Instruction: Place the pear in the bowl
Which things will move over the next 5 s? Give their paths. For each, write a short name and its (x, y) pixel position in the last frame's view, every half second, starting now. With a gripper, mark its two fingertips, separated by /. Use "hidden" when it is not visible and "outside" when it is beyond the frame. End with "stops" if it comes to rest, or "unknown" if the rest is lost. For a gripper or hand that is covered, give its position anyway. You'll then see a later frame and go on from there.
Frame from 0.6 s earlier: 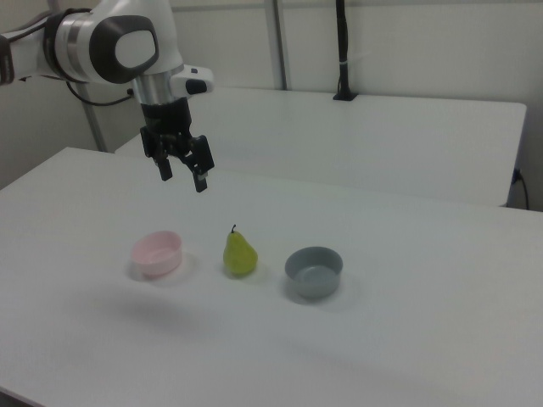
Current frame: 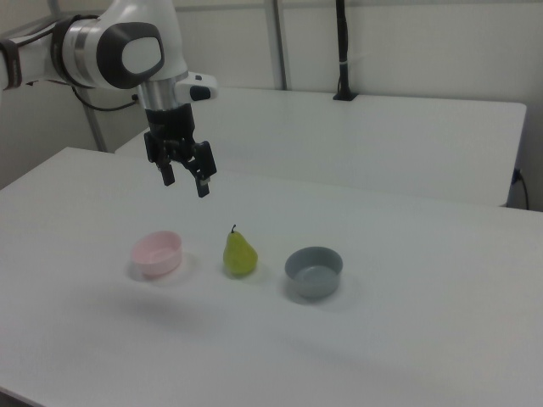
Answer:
green pear: (240, 255) (240, 255) (240, 255) (240, 255) (240, 255) (241, 255) (241, 255) (242, 248) (241, 229) (240, 211) (210, 205)
gripper: (204, 195)/(173, 185) (205, 192)/(173, 181) (201, 188)/(169, 178) (208, 181)/(175, 172) (235, 198)/(200, 192) (246, 230)/(210, 228) (258, 251)/(222, 253) (261, 260)/(226, 263) (257, 259)/(227, 263) (256, 222)/(225, 225) (227, 199)/(196, 201)

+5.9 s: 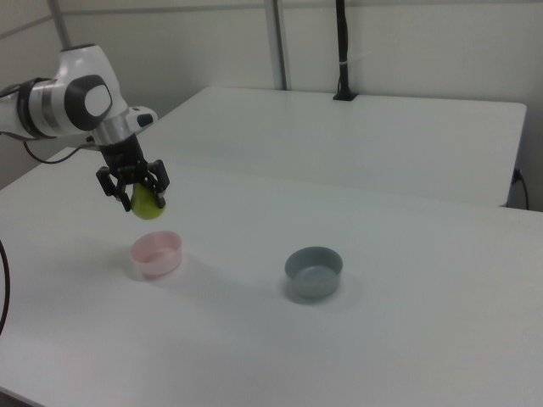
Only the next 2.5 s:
green pear: (147, 200) (149, 216) (152, 231) (154, 244) stops
gripper: (161, 207)/(132, 210) (163, 235)/(135, 240) (168, 238)/(135, 244) (172, 212)/(139, 215) (192, 179)/(160, 174) (224, 185)/(191, 174)

